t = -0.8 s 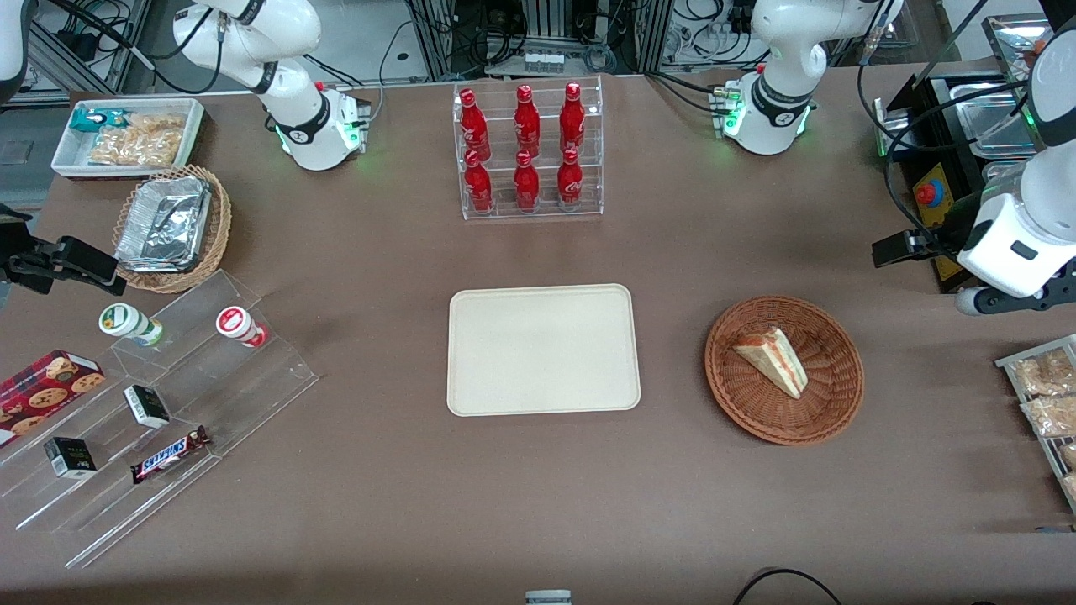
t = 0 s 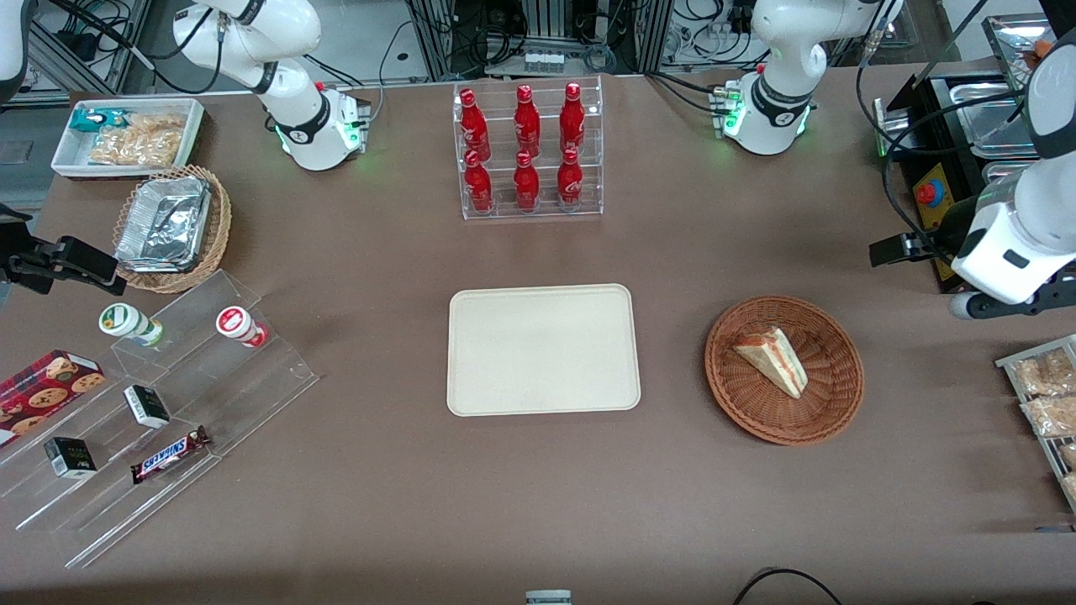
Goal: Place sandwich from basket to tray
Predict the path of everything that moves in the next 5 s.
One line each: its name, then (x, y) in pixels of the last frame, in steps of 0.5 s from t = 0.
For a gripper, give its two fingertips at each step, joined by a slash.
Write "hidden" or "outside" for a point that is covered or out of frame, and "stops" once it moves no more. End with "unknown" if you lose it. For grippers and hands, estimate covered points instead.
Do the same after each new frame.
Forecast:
triangular sandwich: (772, 360) (772, 360) (772, 360) (772, 360) (772, 360) (764, 363) (733, 365) (625, 359) (568, 348) hidden hidden
gripper: (876, 259)/(940, 248) (851, 286)/(910, 275) (794, 338)/(834, 311) (779, 362)/(805, 325) (763, 373)/(786, 337) (758, 371)/(773, 347) (737, 361)/(745, 354) (604, 335)/(611, 333) (559, 325)/(566, 324) (538, 334)/(565, 331) (583, 372)/(632, 361)

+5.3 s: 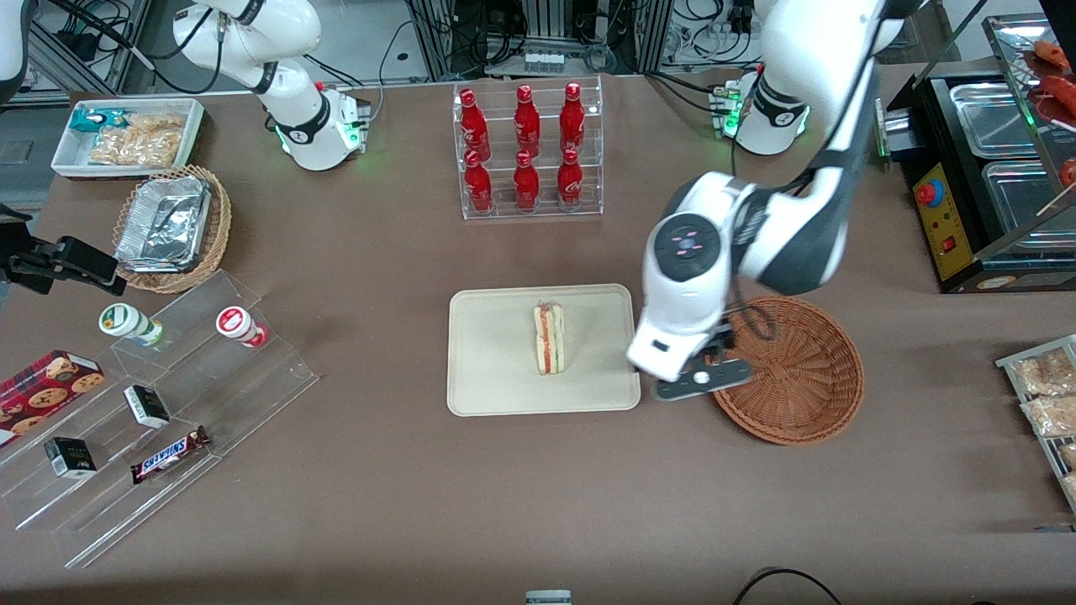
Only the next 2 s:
gripper: (657, 370)/(711, 356) (801, 302)/(865, 292) (894, 253)/(961, 239) (888, 239)/(956, 229) (885, 240)/(953, 230)

